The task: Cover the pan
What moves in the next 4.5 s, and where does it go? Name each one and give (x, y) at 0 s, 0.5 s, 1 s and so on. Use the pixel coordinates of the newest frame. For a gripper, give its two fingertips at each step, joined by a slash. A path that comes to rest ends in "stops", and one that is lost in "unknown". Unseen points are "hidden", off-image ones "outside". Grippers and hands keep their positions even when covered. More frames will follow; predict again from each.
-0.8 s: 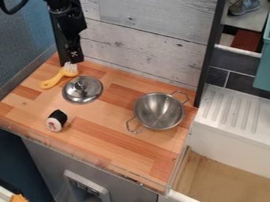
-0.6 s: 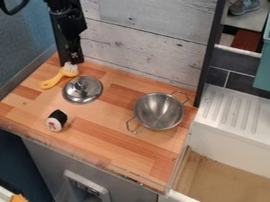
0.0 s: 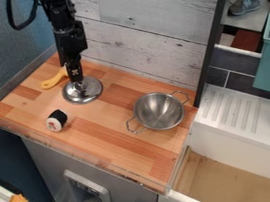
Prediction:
round steel lid: (82, 89) (83, 89) (84, 89) (89, 86) (97, 82) (112, 79) (145, 87) (158, 102) (159, 108) (163, 110)
black robot gripper: (77, 81)/(80, 73) (79, 90)/(82, 82) (81, 90)/(83, 84) (87, 88)/(88, 83) (95, 85)/(97, 80) (110, 84)/(112, 79) (141, 92)/(143, 87) (154, 106)/(156, 101) (155, 112)/(158, 106) (158, 114)/(163, 106)

